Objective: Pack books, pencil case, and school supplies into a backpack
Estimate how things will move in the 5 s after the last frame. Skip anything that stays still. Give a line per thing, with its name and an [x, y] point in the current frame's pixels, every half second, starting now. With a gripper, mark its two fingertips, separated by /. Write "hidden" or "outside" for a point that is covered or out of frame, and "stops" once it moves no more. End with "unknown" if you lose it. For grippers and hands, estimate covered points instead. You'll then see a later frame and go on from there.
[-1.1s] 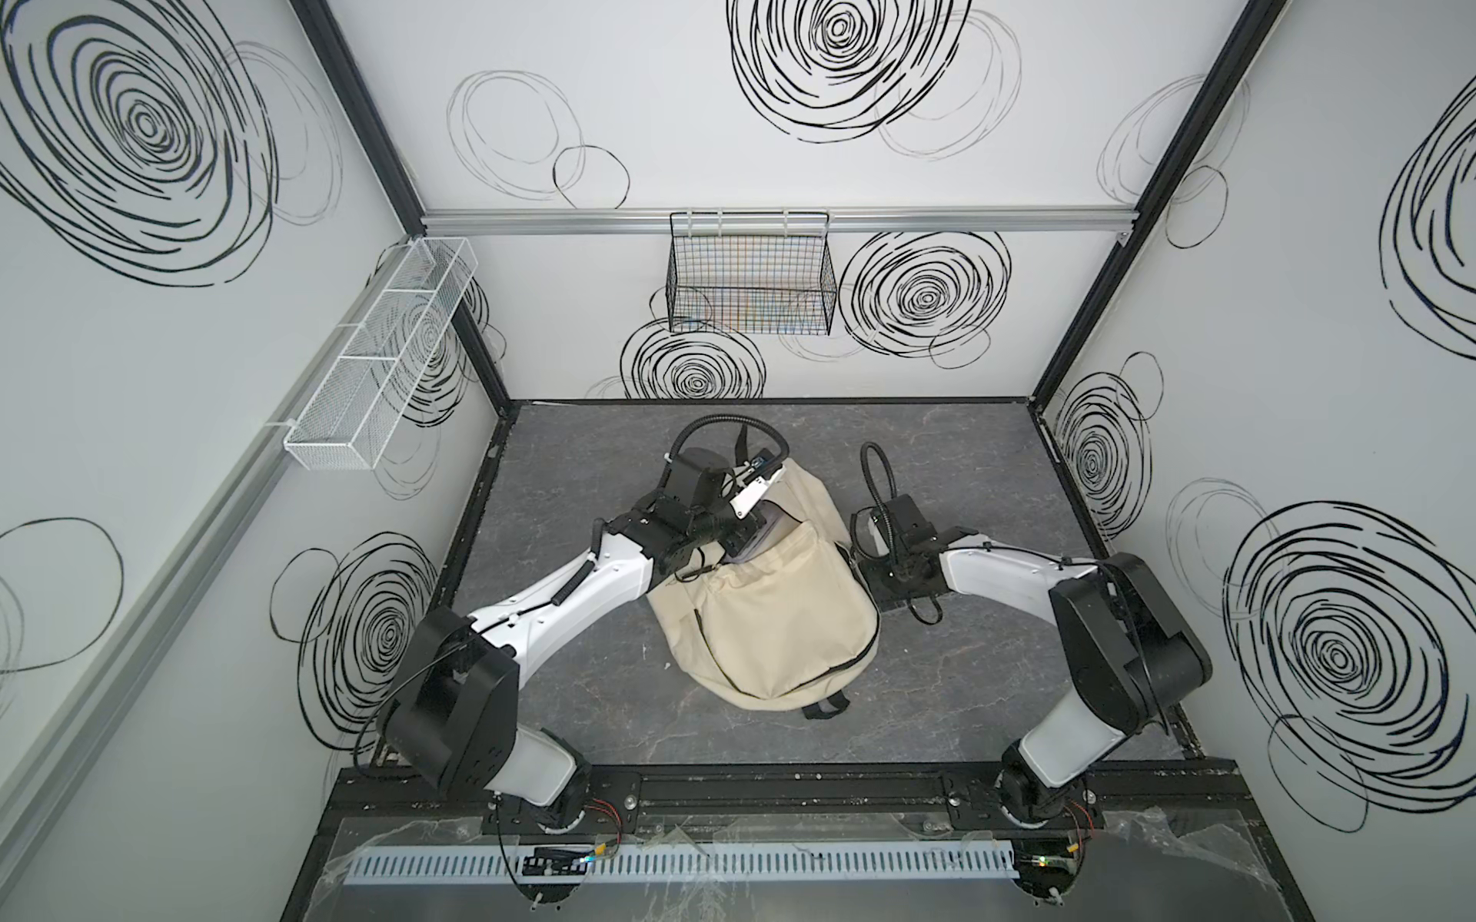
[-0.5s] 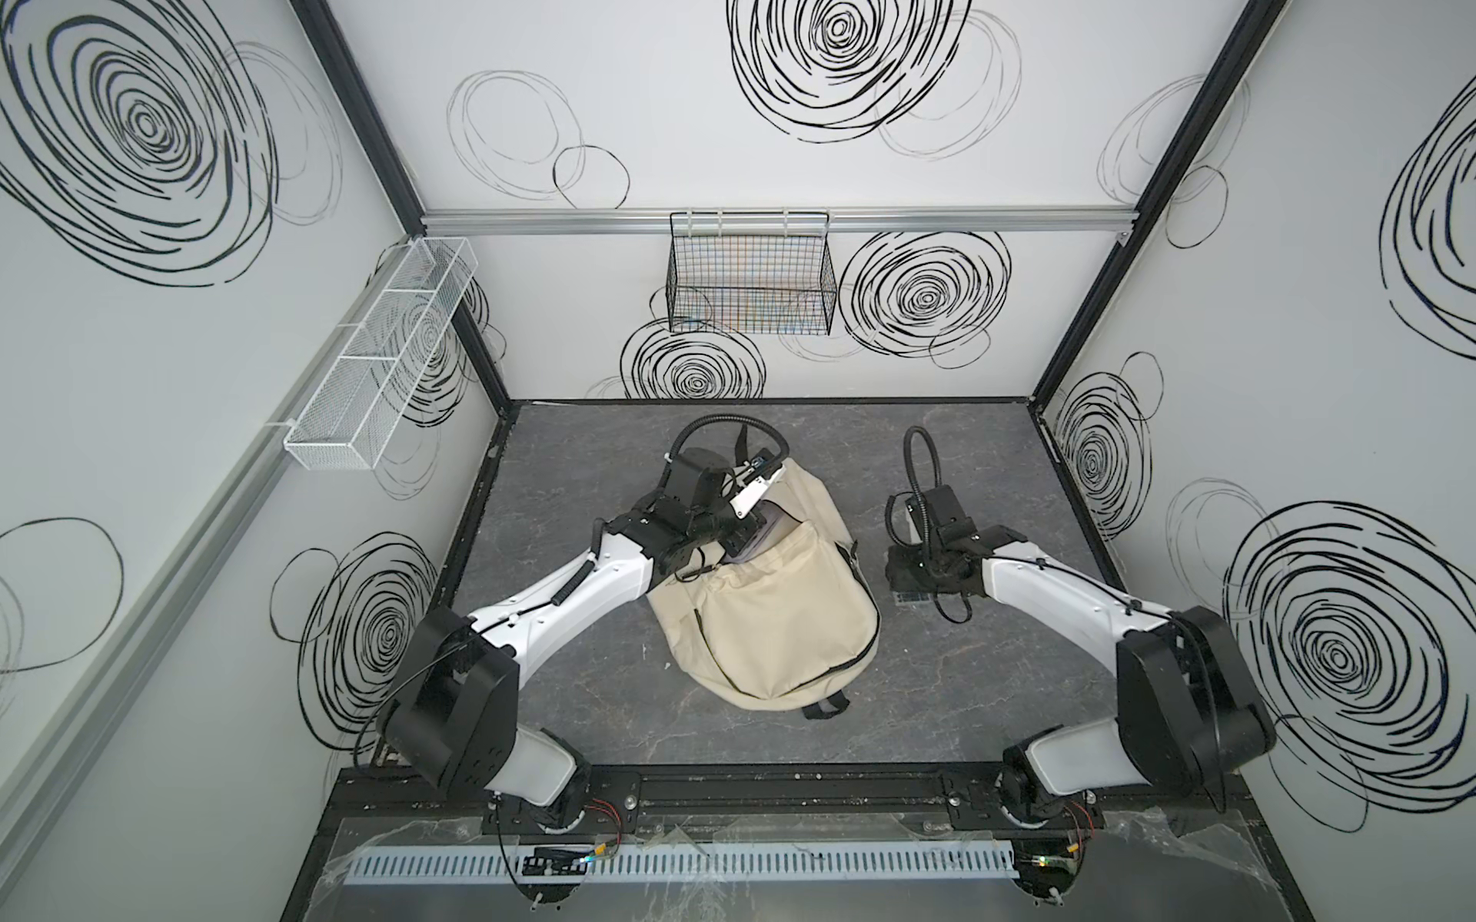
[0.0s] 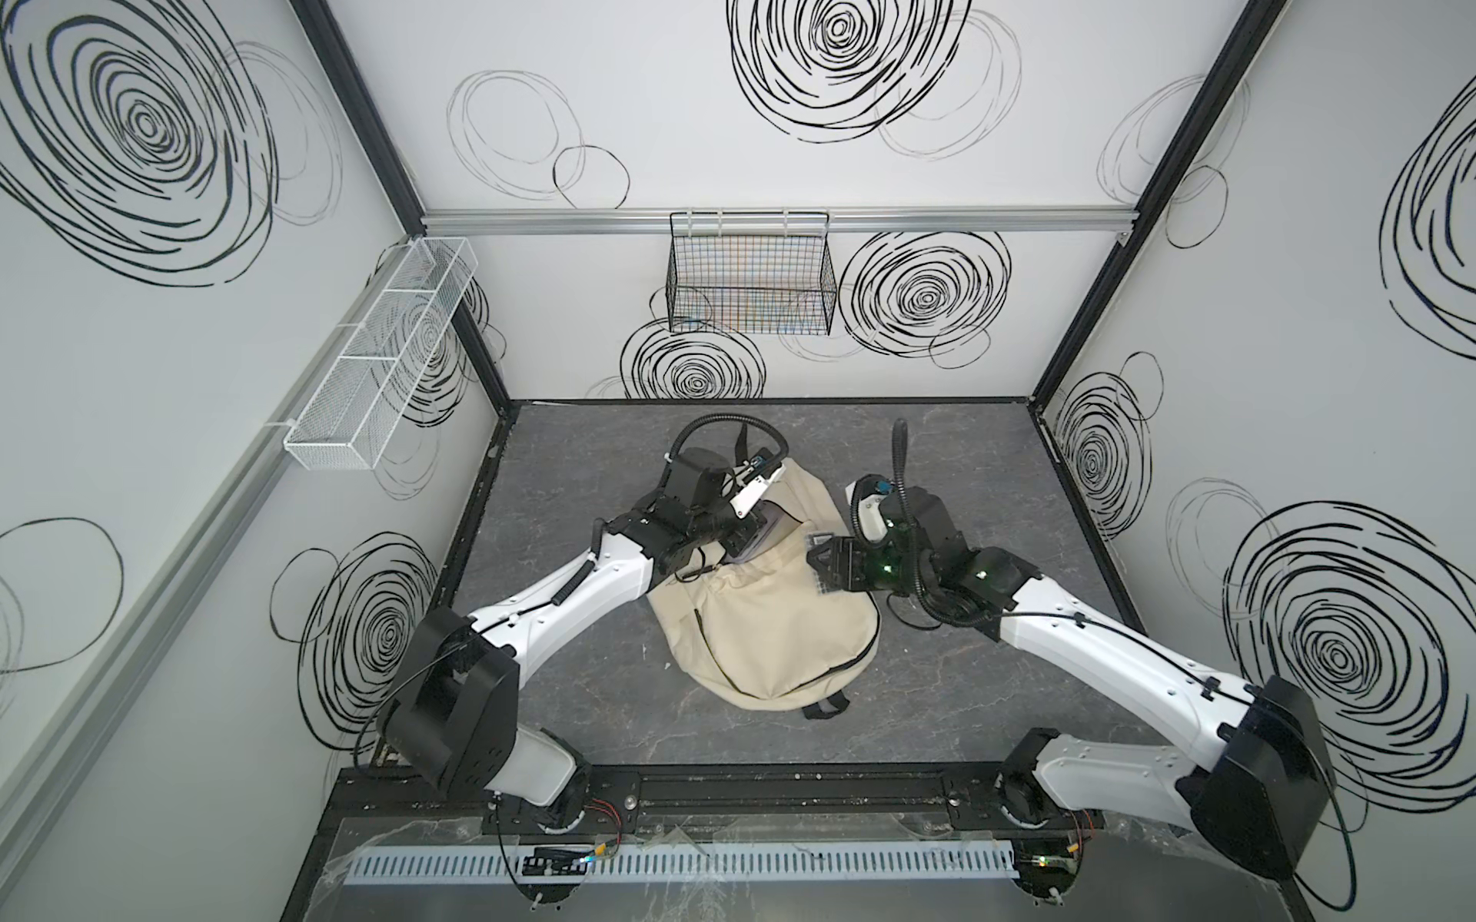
small gray stationery item: [826, 576] [770, 572] [761, 565] [752, 559] [743, 553] hidden hidden hidden hidden hidden hidden
left gripper: [763, 519]/[759, 512] [763, 519]/[759, 512] [763, 519]/[759, 512] [763, 519]/[759, 512] [763, 519]/[759, 512] [763, 519]/[759, 512] [763, 519]/[759, 512] [727, 510]/[733, 487] [654, 526]/[655, 488] [616, 535]/[613, 496] [615, 531]/[610, 492]
right gripper: [814, 572]/[809, 549] [761, 567]/[761, 544] [754, 560]/[755, 538] [747, 553]/[749, 532] [740, 546]/[743, 526] [747, 544]/[745, 521] [752, 546]/[747, 519] [778, 560]/[765, 531] [735, 579]/[723, 560] [662, 580]/[655, 568] [639, 575]/[633, 565]

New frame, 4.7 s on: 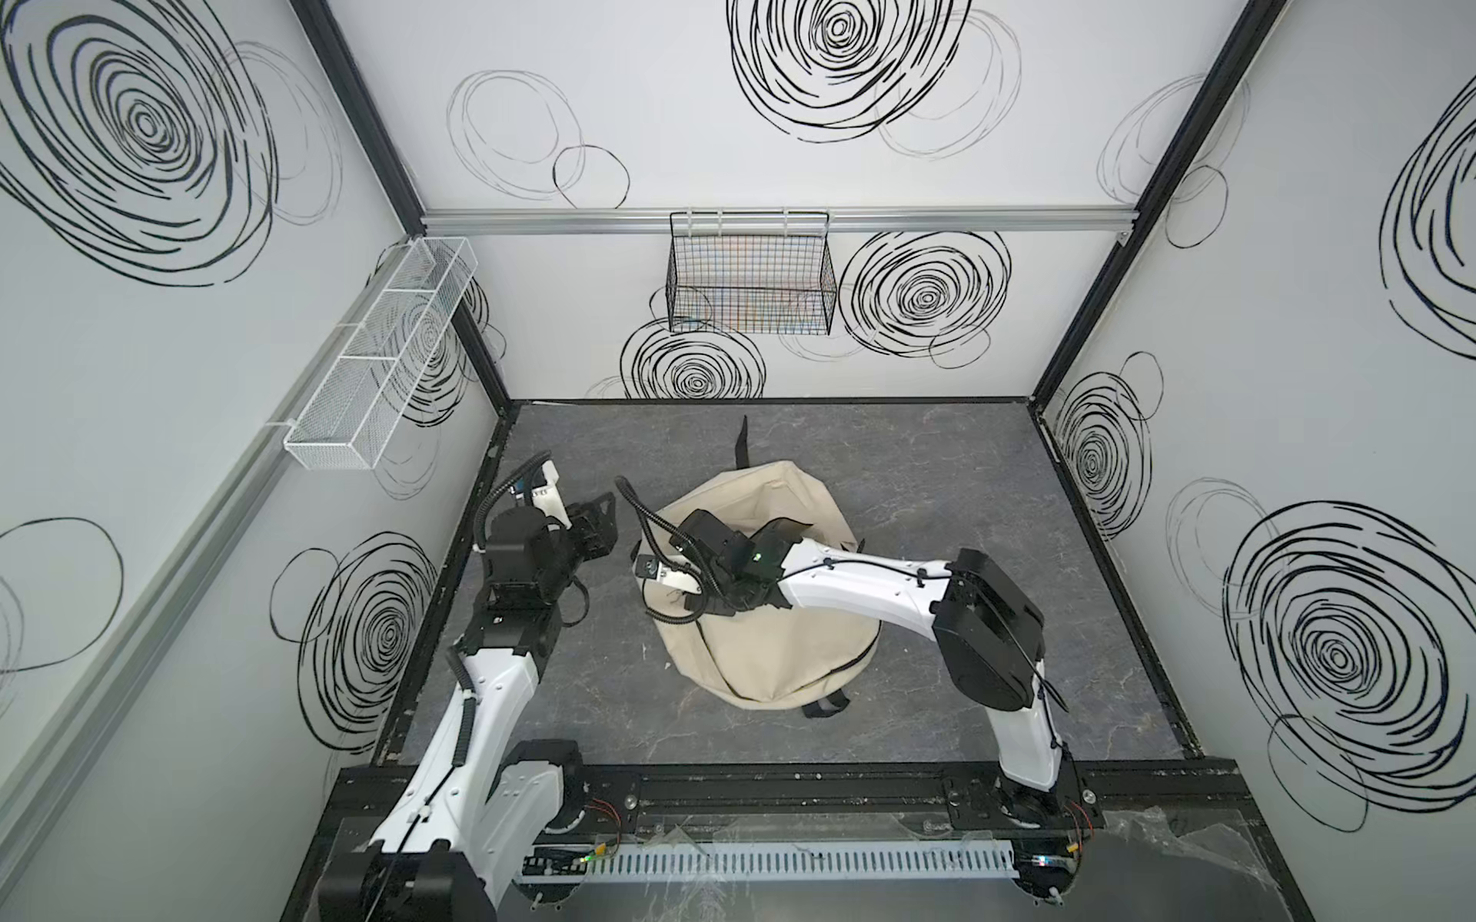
beige backpack: [759, 585] [759, 585] [760, 586] [771, 588] [799, 590] [792, 592] [783, 595] [773, 599] [762, 605] [756, 606] [745, 604]
left gripper: [613, 532]/[611, 493] [616, 530]/[609, 491] [625, 536]/[625, 498] [680, 567]/[694, 531] [720, 607]/[737, 586] [734, 589]/[746, 576] [739, 579]/[746, 569] [724, 576]/[730, 567] [703, 571]/[705, 562] [690, 567]/[690, 551] [654, 563]/[643, 517]
right gripper: [643, 576]/[637, 565] [637, 574]/[632, 565] [652, 559]/[647, 549] [713, 542]/[708, 533] [743, 545]/[738, 538] [743, 549]/[740, 540] [744, 548]/[741, 539] [777, 528]/[775, 519] [819, 520]/[817, 510] [860, 519]/[858, 503] [938, 510]/[940, 477]

